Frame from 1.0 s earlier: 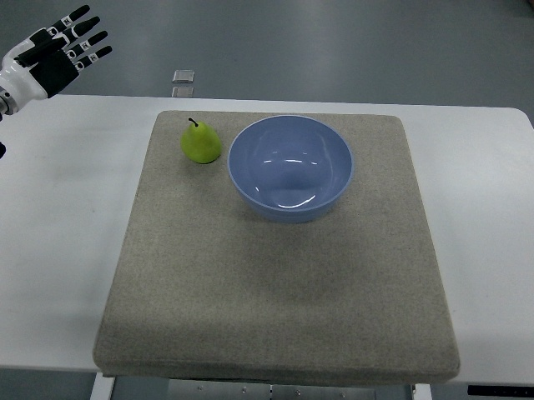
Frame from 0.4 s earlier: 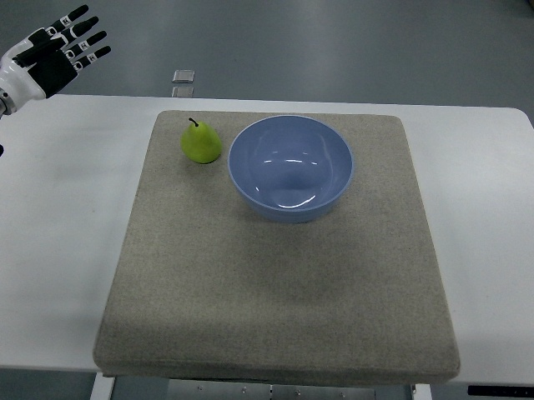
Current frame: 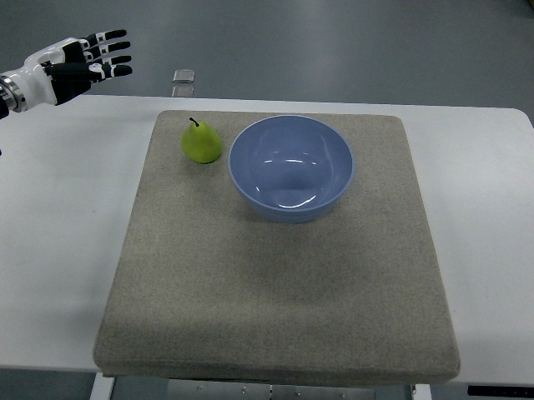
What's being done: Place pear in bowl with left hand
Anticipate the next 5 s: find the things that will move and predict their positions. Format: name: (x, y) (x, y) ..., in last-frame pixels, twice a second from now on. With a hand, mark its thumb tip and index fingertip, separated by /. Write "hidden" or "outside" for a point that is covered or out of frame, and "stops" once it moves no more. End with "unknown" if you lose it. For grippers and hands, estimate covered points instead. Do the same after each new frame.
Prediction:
green pear: (201, 143) (201, 143) (201, 143) (201, 143) (195, 135) (198, 118) (239, 84) (276, 146) (278, 168) (296, 176) (299, 177)
black and white robot hand: (131, 70)/(125, 33) (166, 133)/(186, 78) (192, 161)/(221, 107) (199, 166)/(227, 114) (195, 159)/(218, 117) (199, 143)/(220, 110) (238, 114)/(266, 78) (271, 171)/(304, 140) (270, 170)/(315, 118) (243, 79)/(255, 19) (215, 62)/(217, 18)

